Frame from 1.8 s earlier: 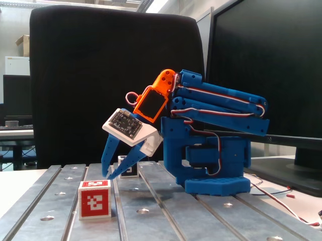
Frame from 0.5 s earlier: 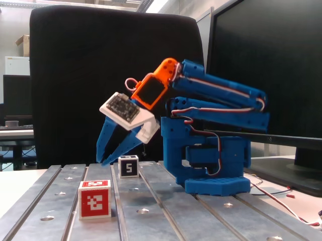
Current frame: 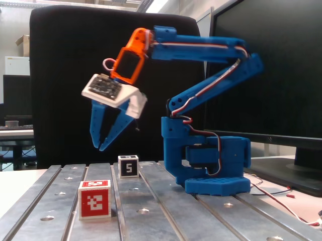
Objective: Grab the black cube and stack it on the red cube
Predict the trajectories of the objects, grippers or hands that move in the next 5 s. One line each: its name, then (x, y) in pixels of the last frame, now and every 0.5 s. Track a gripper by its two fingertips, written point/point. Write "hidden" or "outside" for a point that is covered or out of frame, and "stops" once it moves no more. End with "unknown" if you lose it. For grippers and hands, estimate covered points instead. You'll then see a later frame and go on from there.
gripper: (90, 147)/(90, 147) (91, 141)/(91, 141) (103, 139)/(103, 139) (118, 145)/(117, 145) (127, 152)/(125, 150) (128, 153)/(124, 150) (128, 162)/(125, 158) (125, 166)/(122, 161) (126, 171)/(123, 165) stops

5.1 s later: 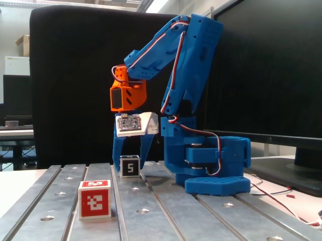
black cube: (130, 167) (126, 166) (104, 146) (89, 134) (102, 141) (101, 150) (95, 159) (97, 162) (99, 165) (100, 167) (98, 168)
gripper: (126, 171)/(124, 167) (124, 171)/(121, 167) (109, 154)/(108, 151) (94, 142)/(97, 139) (102, 147)/(106, 143) (101, 160)/(107, 154) (94, 169)/(100, 162) (94, 170)/(101, 163) (93, 175)/(101, 167) (95, 177)/(103, 169) (94, 178)/(102, 170)

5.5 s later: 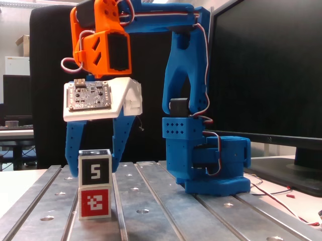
gripper: (92, 179)/(100, 171) (92, 182)/(100, 174) (92, 182)/(100, 174) (90, 181)/(99, 174) (90, 181)/(100, 173) (91, 181)/(103, 171) (95, 180)/(106, 169) (93, 165)/(105, 156) (91, 148)/(103, 142) (82, 136)/(89, 134) (78, 132)/(80, 131)

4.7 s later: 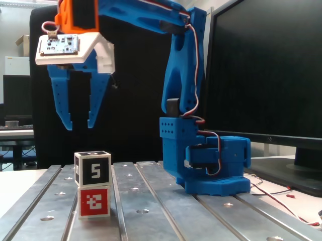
gripper: (79, 134)/(83, 132) (78, 131)/(79, 130) (83, 138)/(83, 138) (91, 139)/(91, 139) (91, 143)/(91, 143) (92, 146)/(92, 146) (92, 148)/(92, 148) (97, 166)/(97, 166) (99, 172)/(99, 172) stops

